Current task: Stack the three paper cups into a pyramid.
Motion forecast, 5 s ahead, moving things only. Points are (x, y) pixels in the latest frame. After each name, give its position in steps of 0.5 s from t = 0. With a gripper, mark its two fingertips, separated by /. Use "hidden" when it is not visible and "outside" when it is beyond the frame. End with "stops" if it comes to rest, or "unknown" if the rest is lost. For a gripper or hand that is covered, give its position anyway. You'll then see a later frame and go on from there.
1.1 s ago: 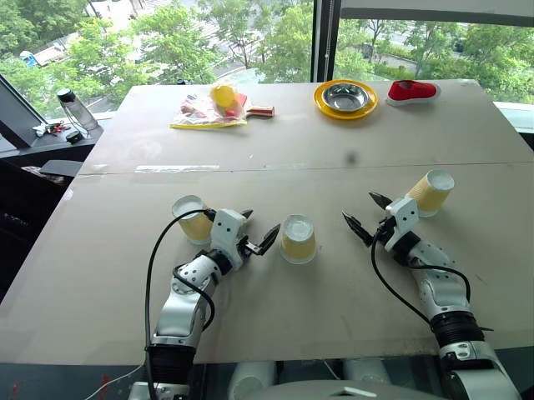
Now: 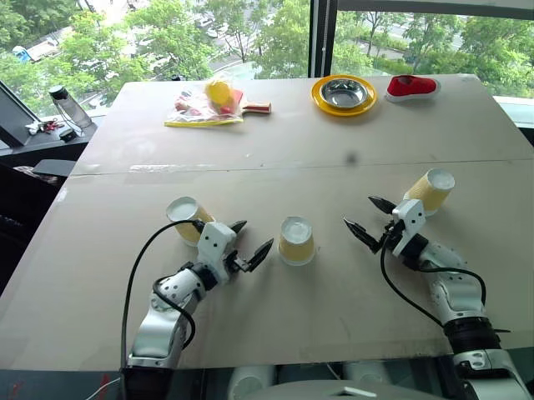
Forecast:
yellow paper cup: (298, 241) (298, 241) (290, 241) (289, 241) (300, 188) (303, 182) (303, 182) (303, 182) (303, 182) (301, 182) (295, 182)
yellow paper cup: (430, 193) (430, 193) (430, 193) (430, 193) (430, 193) (430, 193) (430, 193) (429, 192) (414, 190) (351, 187) (328, 182)
left gripper: (247, 221)/(274, 238) (232, 262)/(250, 300) (225, 251)/(246, 288) (222, 244)/(246, 280) (243, 220)/(270, 252) (263, 207)/(291, 238) (303, 197)/(326, 238) (313, 200)/(332, 244) (301, 203)/(321, 245) (254, 210)/(278, 243) (247, 207)/(272, 238)
right gripper: (343, 217)/(368, 197) (315, 247)/(327, 209) (291, 245)/(300, 209) (279, 242)/(286, 214) (288, 183)/(301, 164) (312, 172)/(338, 149) (396, 158)/(437, 140) (418, 180)/(456, 173) (410, 175)/(435, 171) (343, 176)/(365, 165) (318, 175)/(340, 159)

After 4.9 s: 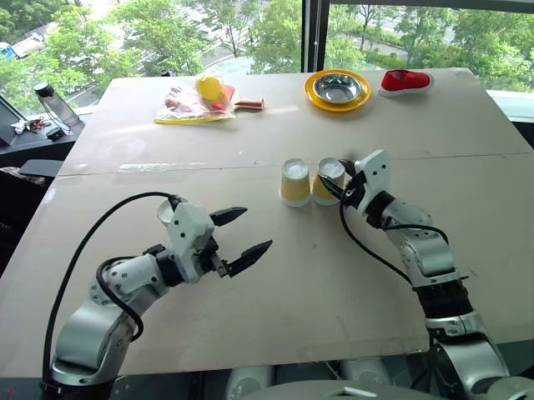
yellow paper cup: (192, 220) (192, 220) (192, 220) (195, 217) (202, 210) (203, 208) (199, 217) (229, 176) (260, 134) (300, 116) (317, 133)
left gripper: (248, 209)/(273, 240) (242, 200)/(271, 228) (177, 210)/(222, 215) (145, 215)/(194, 211) (165, 191)/(210, 195) (169, 187)/(214, 191) (172, 193)/(214, 196) (211, 147)/(247, 155) (250, 100)/(281, 115) (300, 80)/(324, 101) (320, 99)/(341, 121)
right gripper: (320, 175)/(339, 160) (314, 175)/(343, 153) (337, 198)/(358, 165) (335, 238)/(347, 196) (332, 240)/(345, 198) (330, 239)/(343, 197) (330, 238)/(344, 196) (342, 225)/(361, 187) (355, 213)/(378, 178) (365, 203)/(392, 173) (368, 200)/(397, 173)

